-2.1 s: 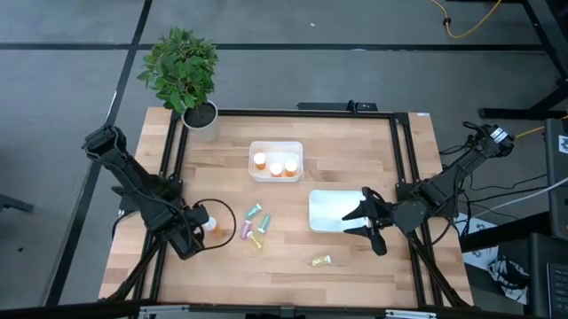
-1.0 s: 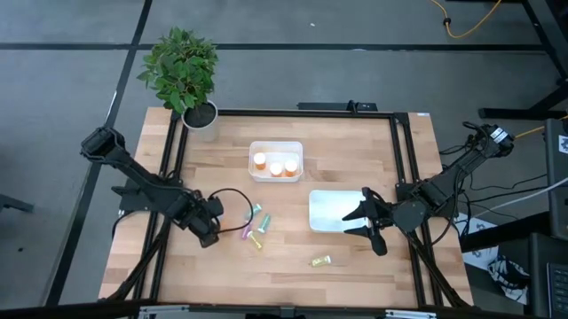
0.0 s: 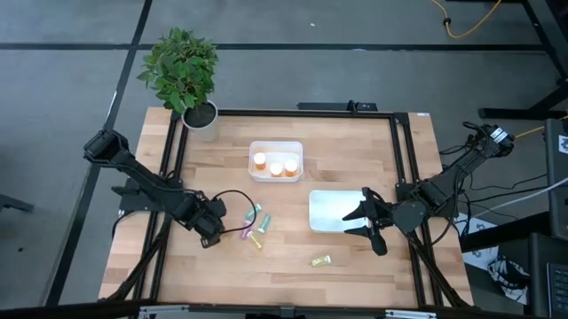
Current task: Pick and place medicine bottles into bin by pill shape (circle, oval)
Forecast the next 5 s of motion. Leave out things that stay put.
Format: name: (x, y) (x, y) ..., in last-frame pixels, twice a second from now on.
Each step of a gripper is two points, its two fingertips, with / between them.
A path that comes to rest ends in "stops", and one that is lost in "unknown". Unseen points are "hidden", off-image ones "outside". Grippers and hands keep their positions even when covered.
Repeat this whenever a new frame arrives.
robot's left gripper: (210, 215)/(215, 229) (213, 216)/(218, 229) (213, 216)/(218, 229) (214, 214)/(219, 227) (211, 215)/(216, 228) (211, 215)/(216, 228) (212, 217)/(216, 227) (218, 217)/(222, 227) (242, 183)/(248, 192) (274, 150)/(280, 159) (275, 147)/(281, 155)

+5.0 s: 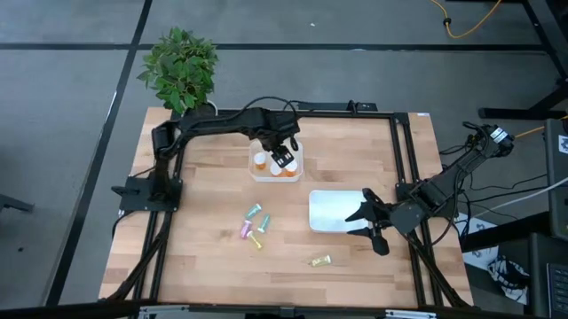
robot's left gripper: (275, 147)/(281, 155) (274, 148)/(280, 156) (273, 151)/(280, 159) (274, 152)/(280, 161) (273, 151)/(281, 162) (274, 144)/(283, 156) (264, 164)/(269, 179) (259, 190)/(259, 208) (221, 178)/(225, 197) (228, 176)/(230, 193) (229, 176)/(232, 192)
robot's right gripper: (347, 233)/(346, 222) (347, 233)/(346, 221) (348, 233)/(346, 221) (348, 233)/(346, 221) (348, 233)/(346, 221) (348, 233)/(346, 221) (348, 233)/(346, 221) (345, 233)/(344, 222) (344, 234)/(343, 222) (338, 230)/(337, 219) (316, 230)/(313, 218)

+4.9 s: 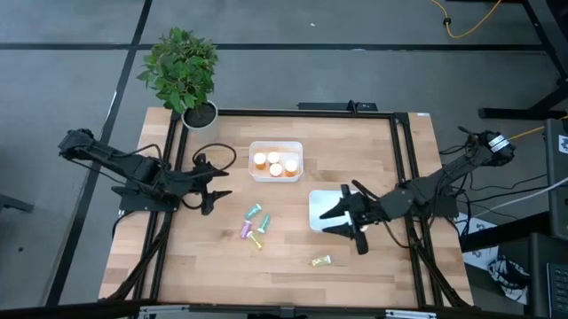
robot's right gripper: (322, 230)/(320, 218) (300, 244)/(297, 231) (298, 252)/(294, 240) (329, 277)/(327, 265) (333, 264)/(333, 253) (337, 263)/(338, 253) (328, 262)/(328, 251) (317, 246)/(319, 236) (313, 233)/(316, 223) (327, 242)/(329, 231) (339, 242)/(341, 232)

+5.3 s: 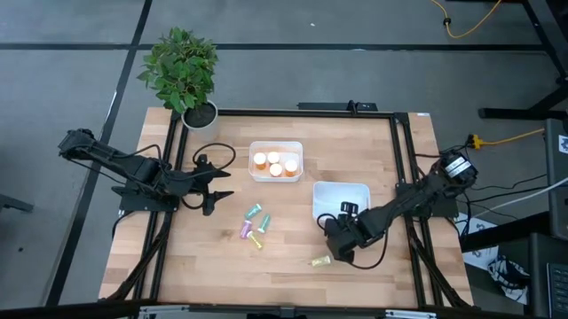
robot's right gripper: (335, 237)/(337, 227) (337, 229)/(339, 219) (335, 226)/(338, 217) (332, 242)/(333, 231) (330, 264)/(329, 253) (329, 266)/(327, 255) (325, 267)/(324, 256) (325, 266)/(323, 256) (324, 265)/(323, 256) (333, 254)/(332, 246) (345, 211)/(344, 204)

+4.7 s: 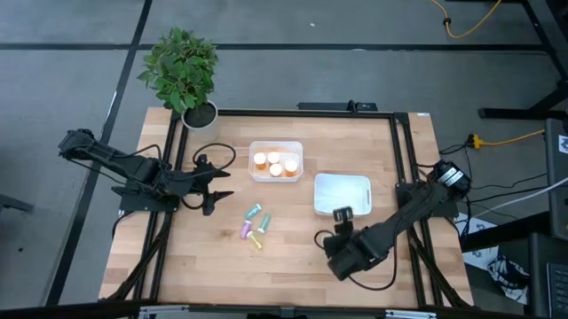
robot's right gripper: (338, 238)/(336, 230) (351, 203)/(351, 196) (364, 201)/(365, 194) (363, 204)/(364, 197) stops

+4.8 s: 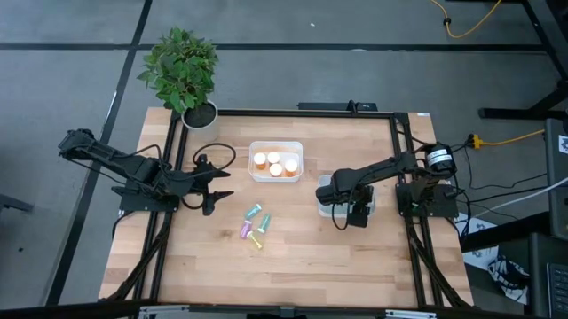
robot's right gripper: (368, 210)/(370, 201) (363, 208)/(364, 199) (359, 210)/(360, 202) (363, 214)/(363, 206) (356, 208)/(356, 205) (352, 202)/(352, 199) (350, 224)/(350, 220) (340, 248)/(341, 245) (338, 249)/(339, 241) (336, 245)/(338, 236) (348, 249)/(350, 239)

